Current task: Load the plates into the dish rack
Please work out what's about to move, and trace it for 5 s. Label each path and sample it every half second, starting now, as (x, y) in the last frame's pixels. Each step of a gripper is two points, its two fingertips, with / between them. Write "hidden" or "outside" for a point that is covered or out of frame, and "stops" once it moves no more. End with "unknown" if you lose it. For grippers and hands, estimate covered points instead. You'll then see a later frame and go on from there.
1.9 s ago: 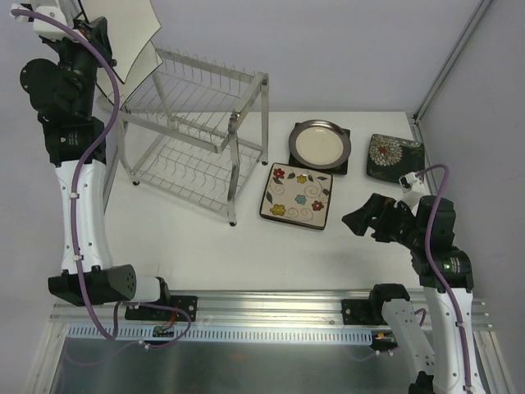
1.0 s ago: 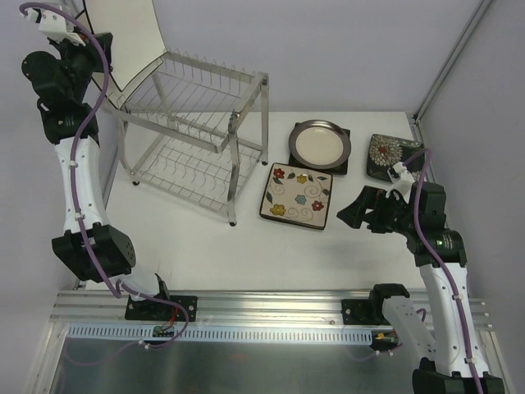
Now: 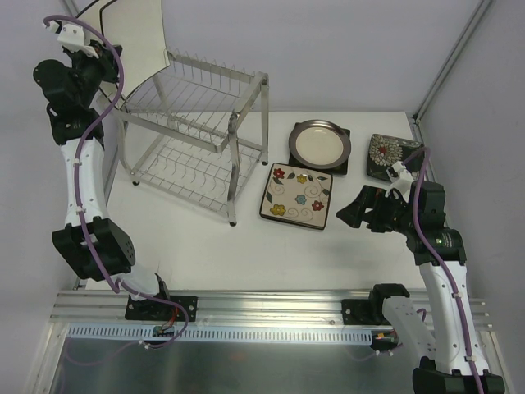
white square plate: (134, 46) (133, 49) (131, 50) (130, 52) (125, 52) (122, 52) (118, 52) stops
robot's left gripper: (115, 43)/(117, 43) (114, 50)/(117, 50) (112, 54)/(115, 55) (111, 58)/(114, 58) (107, 60)/(109, 60) (105, 62)/(107, 62) (101, 64)/(106, 64) (94, 63)/(112, 62) (87, 66)/(115, 64) (78, 78)/(110, 70) (80, 91)/(111, 80)

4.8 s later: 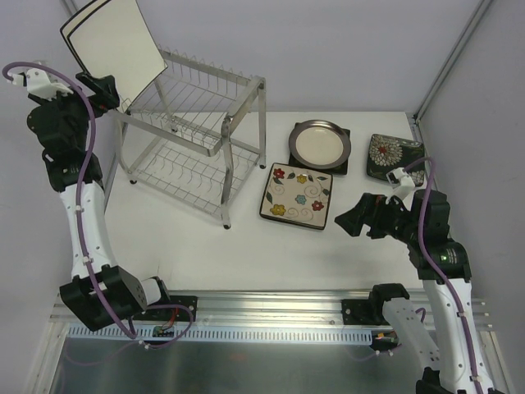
robot's left gripper: (78, 85)/(110, 75) (96, 100)/(128, 90) (131, 154)/(160, 148) (154, 205)/(179, 197) (165, 220)/(189, 214) (165, 223)/(189, 218) stops
robot's right gripper: (336, 218)/(359, 217) (336, 216)/(359, 217) (336, 213)/(356, 224) (326, 210)/(343, 221) (319, 215)/(329, 224) (319, 220)/(326, 225) (325, 220)/(328, 222) (323, 221)/(326, 223) (320, 220)/(323, 223) (315, 218)/(320, 221) (319, 219)/(322, 221)

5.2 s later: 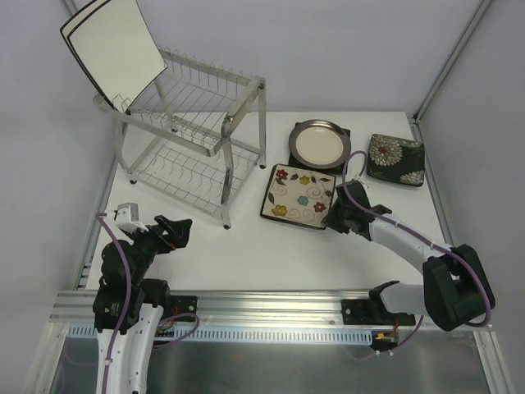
cream floral square plate: (299, 196) (310, 199) (315, 201) (316, 202) (316, 202) (316, 202) (316, 202) (315, 200) (320, 201) (326, 195) (319, 190)
robot's left gripper: (165, 223)/(189, 219) (165, 223)/(189, 219) (165, 223)/(189, 219) (165, 223)/(189, 219) (165, 223)/(189, 219) (165, 223)/(189, 219) (166, 223)/(190, 219) (167, 223)/(192, 219) (177, 225)/(200, 224) (183, 218)/(203, 221) (196, 214)/(212, 217)
robot's right gripper: (324, 221)/(327, 223) (339, 220)/(341, 222) (345, 226)/(347, 227) (341, 223)/(350, 228) (342, 206)/(358, 218) (338, 199)/(351, 210) (337, 204)/(343, 210) (337, 202)/(338, 203) (343, 202)/(343, 203) (351, 195)/(352, 196) (346, 191)/(347, 192)

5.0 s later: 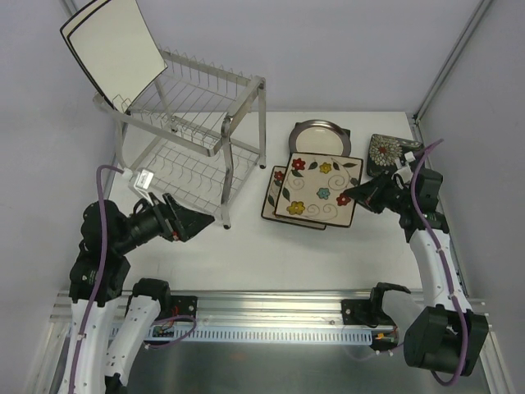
cream floral square plate: (319, 190) (302, 196) (288, 202) (282, 204) (280, 204) (278, 207) (274, 213) (266, 218) (268, 206) (278, 165) (288, 123)
robot's left gripper: (198, 212)/(213, 215) (209, 210)/(224, 206) (229, 209)/(243, 208) (243, 208)/(255, 209) (249, 208)/(257, 209) (255, 208)/(256, 208) (251, 213)/(253, 213) (244, 217)/(246, 218) (245, 206)/(247, 207) (253, 186)/(255, 188) (263, 132)/(265, 135)
robot's right gripper: (345, 191)/(346, 192) (330, 193)/(330, 193) (316, 197)/(317, 197) (312, 196)/(313, 196) (311, 194)/(311, 194) (309, 195)/(310, 194) (308, 200)/(312, 198) (313, 200)/(327, 193) (346, 191)/(371, 192) (365, 198)/(394, 207) (364, 207)/(392, 217)

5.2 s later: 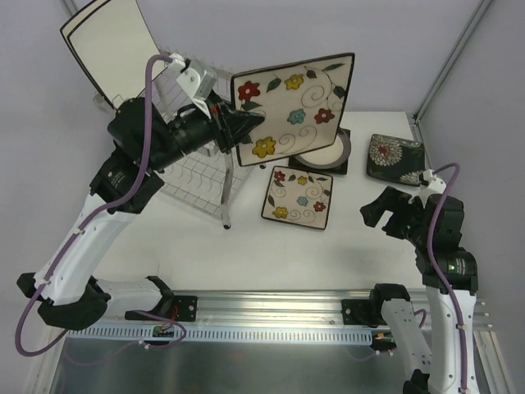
cream floral square plate: (291, 109) (246, 35) (162, 15) (132, 30) (122, 37) (128, 45) (132, 53) (129, 55) stops
robot's left gripper: (259, 110)/(262, 113) (219, 39)/(222, 41) (141, 21)/(145, 22) (108, 31)/(112, 32) (104, 39)/(108, 40) (110, 48)/(114, 49) (115, 56)/(118, 56) (101, 47)/(112, 48) (87, 40)/(116, 44) (73, 42)/(113, 45) (73, 65)/(112, 61)
robot's right gripper: (363, 208)/(391, 217) (357, 212)/(384, 220) (348, 217)/(374, 221) (339, 217)/(363, 218) (335, 213)/(358, 214) stops

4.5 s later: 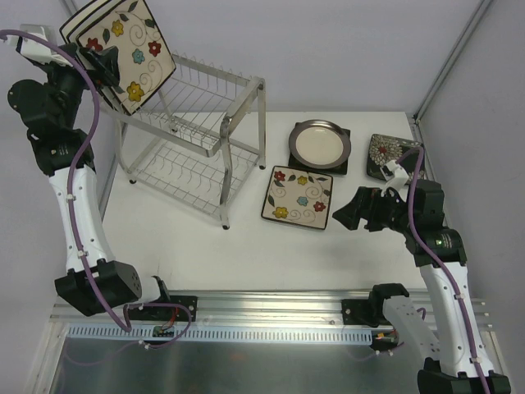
robot's left gripper: (74, 42)/(114, 45) (72, 62)/(111, 59) (107, 113)/(142, 108) (152, 184)/(180, 183) (172, 210)/(196, 211) (174, 216)/(198, 216) (175, 216)/(199, 216) (179, 217)/(201, 218) (192, 222)/(210, 222) (206, 225)/(219, 222) (222, 228)/(238, 225)
robot's right gripper: (334, 214)/(357, 212) (335, 211)/(358, 212) (331, 208)/(352, 214) (324, 206)/(342, 217) (324, 202)/(339, 215) (318, 193)/(328, 205) (308, 195)/(314, 203) (312, 204)/(312, 204) (318, 204)/(318, 204) (323, 211)/(324, 211) (327, 200)/(327, 200)

